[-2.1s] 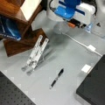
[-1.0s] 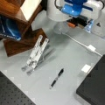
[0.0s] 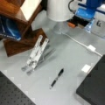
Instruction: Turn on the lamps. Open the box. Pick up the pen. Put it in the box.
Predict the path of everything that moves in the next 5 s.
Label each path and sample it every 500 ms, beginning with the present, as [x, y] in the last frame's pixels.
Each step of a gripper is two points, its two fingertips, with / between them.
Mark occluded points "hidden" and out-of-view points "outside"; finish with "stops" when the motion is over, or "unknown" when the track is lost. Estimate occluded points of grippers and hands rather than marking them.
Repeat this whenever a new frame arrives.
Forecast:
gripper: [83, 18]/[97, 23] [84, 21]/[97, 26] [84, 24]/[97, 28] [85, 27]/[97, 31] [87, 29]/[98, 33] [91, 32]/[94, 33] [92, 35]/[92, 35] [92, 38]/[92, 38] [92, 43]/[92, 43] [91, 45]/[91, 45] [91, 47]/[91, 47]

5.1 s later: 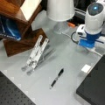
gripper: [91, 47]/[91, 47] [90, 47]/[90, 47] [88, 47]/[88, 47] [90, 42]/[90, 42] [92, 38]/[92, 38] [94, 34]/[94, 34] [91, 30]/[95, 31] [84, 27]/[96, 32] [82, 27]/[96, 33] [80, 33]/[95, 38] [78, 43]/[92, 47]

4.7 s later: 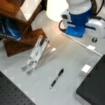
gripper: [79, 36]/[93, 41] [78, 46]/[92, 51] [80, 57]/[93, 60] [82, 63]/[95, 65] [81, 65]/[94, 66] [80, 66]/[92, 67] [81, 68]/[92, 68] [83, 71]/[94, 69] [85, 71]/[94, 69] [84, 70]/[93, 68] [86, 69]/[89, 69]

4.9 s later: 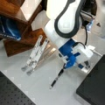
black box lid with white tab: [96, 83] [96, 83] [96, 83] [96, 83] [97, 82] [99, 84] [100, 86] [103, 90] hidden hidden hidden
gripper: [86, 70]/[90, 68] [88, 69]/[89, 68] [88, 68]/[88, 68] [88, 66]/[89, 66] [91, 64]/[92, 64] [96, 61]/[97, 61] [103, 60]/[103, 59] outside outside outside outside

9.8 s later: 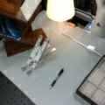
gripper: outside outside outside outside [85, 53]/outside [71, 54]/[90, 57] [64, 57]/[82, 58] [56, 67]/[73, 65] [52, 71]/[68, 68] [51, 72]/[67, 69] [50, 73]/[65, 69]

